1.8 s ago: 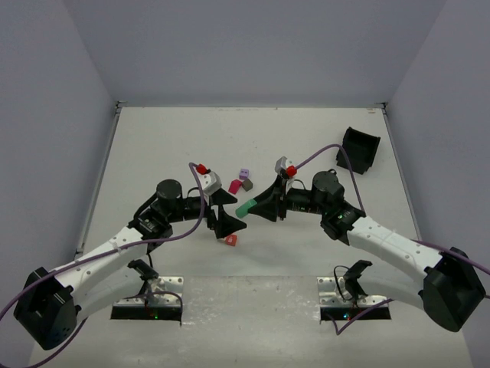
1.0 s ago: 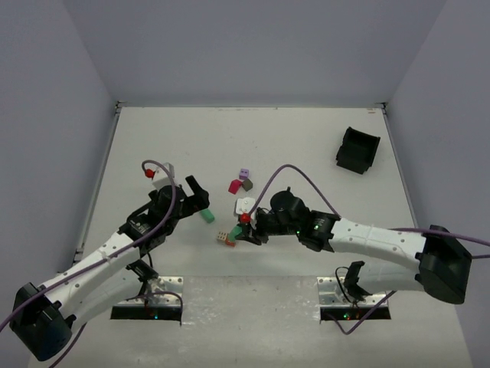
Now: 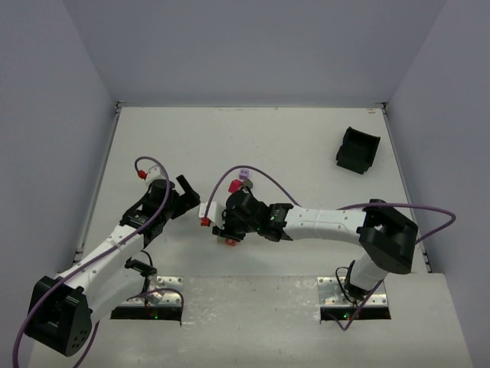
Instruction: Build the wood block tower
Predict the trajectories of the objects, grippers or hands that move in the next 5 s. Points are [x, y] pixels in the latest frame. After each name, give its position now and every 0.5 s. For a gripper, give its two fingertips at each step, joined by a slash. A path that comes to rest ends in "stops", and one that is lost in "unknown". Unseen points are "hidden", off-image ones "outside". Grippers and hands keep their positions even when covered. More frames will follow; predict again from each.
robot's left gripper: [175, 206]/[198, 196] [177, 207]/[199, 197] [177, 207]/[199, 197] [178, 206]/[200, 197] [178, 206]/[201, 197] [178, 206]/[201, 197] [178, 206]/[201, 197] [181, 207]/[204, 199] [189, 211]/[210, 203] [201, 215]/[213, 211] [204, 207]/[209, 206]
robot's right gripper: [220, 235]/[222, 228] [220, 235]/[221, 228] [220, 235]/[221, 228] [220, 235]/[221, 228] [220, 235]/[221, 228] [220, 234]/[221, 228] [219, 239]/[222, 224] [218, 242]/[225, 216] [223, 225]/[236, 199] [250, 211]/[270, 192] [261, 207]/[284, 193]

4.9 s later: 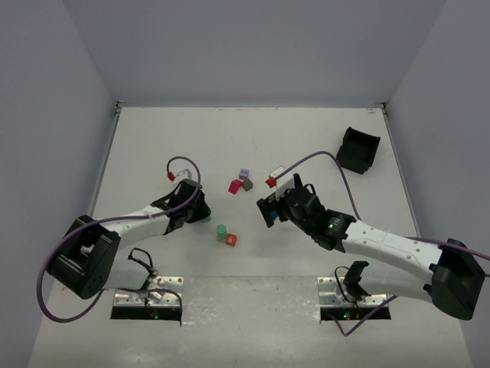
green cylinder: [204, 215] [224, 201] [241, 193] [245, 204] [244, 203] [245, 202] [246, 202] [254, 199] [246, 217] [233, 229] [230, 230]
robot's left gripper: [204, 212]/[209, 210] [221, 180]/[226, 181] [243, 194]/[244, 200] [247, 204]/[249, 210] [247, 202]/[248, 208] [247, 201]/[248, 207] [246, 194]/[250, 214] [238, 180]/[252, 201] [193, 188]/[217, 180] [178, 201]/[200, 188] [179, 201]/[202, 189]
robot's right gripper: [260, 207]/[283, 192] [261, 213]/[281, 199] [255, 213]/[271, 198] [243, 205]/[258, 193] [245, 204]/[253, 198] [246, 203]/[252, 199] [248, 202]/[251, 199] [259, 192]/[264, 188] [244, 224]/[247, 218] [234, 231]/[236, 225] [231, 234]/[233, 228]

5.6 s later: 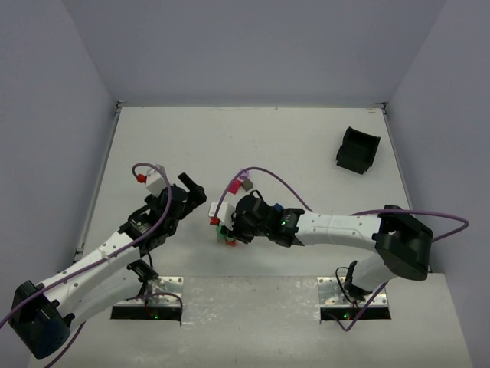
robot's left gripper: [179, 201]/[202, 189] [180, 201]/[203, 189] [180, 201]/[203, 189] [180, 201]/[203, 189] [181, 200]/[204, 189] [182, 200]/[205, 189] [181, 200]/[205, 189] [182, 200]/[205, 189] [182, 200]/[205, 189] [182, 199]/[206, 190] [190, 195]/[215, 188]
robot's right gripper: [229, 234]/[231, 228] [229, 235]/[230, 228] [229, 236]/[231, 230] [229, 235]/[231, 229] [229, 235]/[231, 229] [229, 235]/[231, 229] [228, 237]/[231, 227] [229, 238]/[232, 229] [229, 239]/[232, 229] [226, 247]/[235, 221] [228, 240]/[237, 212]

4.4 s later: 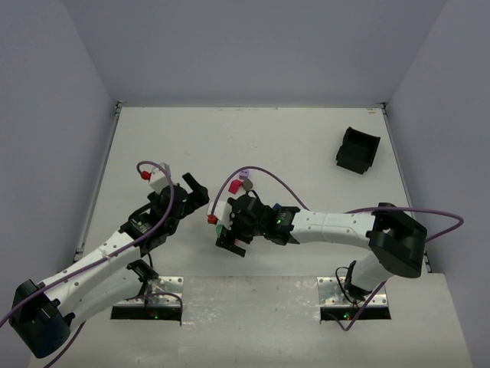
blue rectangular block: [275, 212] [275, 212] [275, 212] [275, 212] [275, 212] hidden hidden hidden hidden [242, 208] hidden
robot's left gripper: [182, 200]/[206, 189] [189, 196]/[214, 188] [198, 191]/[223, 186] [199, 192]/[225, 188] [203, 190]/[229, 188] [204, 191]/[230, 189] [203, 190]/[229, 189] [203, 189]/[228, 188] [198, 189]/[224, 186] [190, 197]/[216, 193] [178, 201]/[204, 195]
robot's right gripper: [226, 247]/[235, 221] [227, 240]/[236, 213] [258, 212]/[278, 194] [261, 212]/[282, 197] [266, 210]/[289, 197] [269, 222]/[287, 205] [267, 222]/[283, 206] [269, 217]/[278, 208] [262, 206]/[271, 195] [246, 210]/[242, 193] [242, 231]/[228, 221]

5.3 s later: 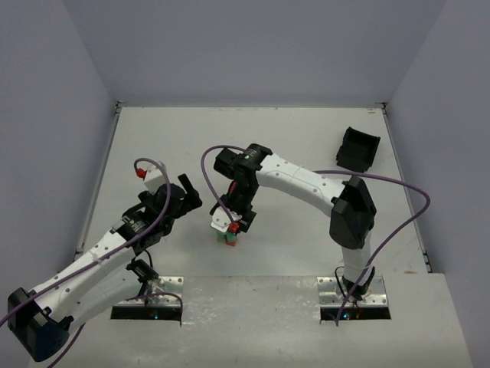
robot's left gripper: [171, 202]/[197, 193] [162, 206]/[187, 194] stops
robot's right gripper: [238, 232]/[223, 224] [233, 233]/[218, 225] [232, 233]/[218, 226] [233, 234]/[218, 226] [233, 234]/[219, 227] [234, 235]/[220, 227] [234, 235]/[220, 228] [234, 236]/[219, 228] [238, 238]/[218, 227] [237, 238]/[213, 224] [247, 243]/[220, 226]

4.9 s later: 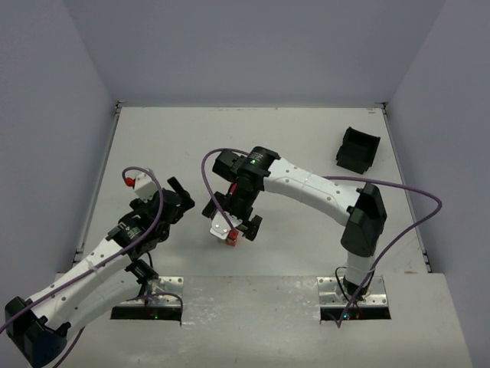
olive-grey cube: hidden hidden [247, 185] [247, 185] hidden hidden [248, 184] [239, 187] stops
robot's left gripper: [162, 206]/[187, 194] [164, 207]/[188, 195] [165, 208]/[189, 195] [168, 207]/[192, 195] [168, 206]/[193, 194] [169, 206]/[194, 194] [190, 196]/[215, 190] [221, 185]/[241, 185] [224, 187]/[238, 187] [228, 186]/[235, 186] [233, 187]/[237, 187]
robot's right gripper: [242, 237]/[215, 221] [239, 244]/[229, 215] [248, 186]/[266, 170] [243, 183]/[262, 173] [242, 185]/[259, 175] [245, 190]/[249, 187] [246, 188]/[250, 184] [235, 194]/[236, 188] [233, 194]/[235, 188] [233, 193]/[235, 186] [235, 198]/[239, 188]

